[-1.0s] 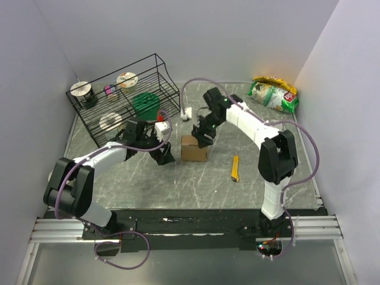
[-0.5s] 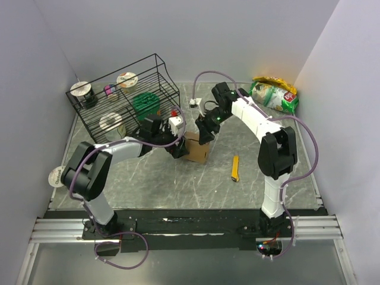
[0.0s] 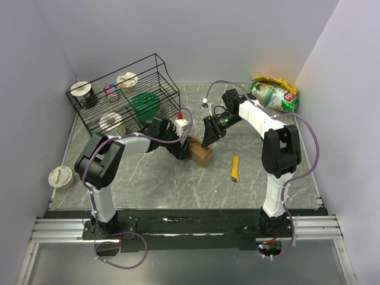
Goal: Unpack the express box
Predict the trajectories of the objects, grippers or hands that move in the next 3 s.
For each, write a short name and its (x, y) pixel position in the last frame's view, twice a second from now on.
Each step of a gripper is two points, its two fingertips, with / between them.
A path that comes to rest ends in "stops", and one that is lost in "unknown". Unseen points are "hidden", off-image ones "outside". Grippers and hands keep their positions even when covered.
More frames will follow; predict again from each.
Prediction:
brown cardboard box: (200, 151) (201, 144) (204, 135) (206, 123) (214, 121) (220, 125) (219, 124)
robot's left gripper: (181, 146)/(191, 156) (179, 144)/(189, 154) (171, 135)/(183, 145) (165, 137)/(177, 146) (164, 139)/(176, 149) (159, 139)/(172, 148) (158, 109)/(173, 118)
robot's right gripper: (202, 147)/(205, 145) (206, 147)/(206, 147) (216, 122)/(216, 122) (219, 132)/(219, 132) (233, 114)/(233, 114) (234, 119)/(245, 124) (259, 107)/(279, 108)

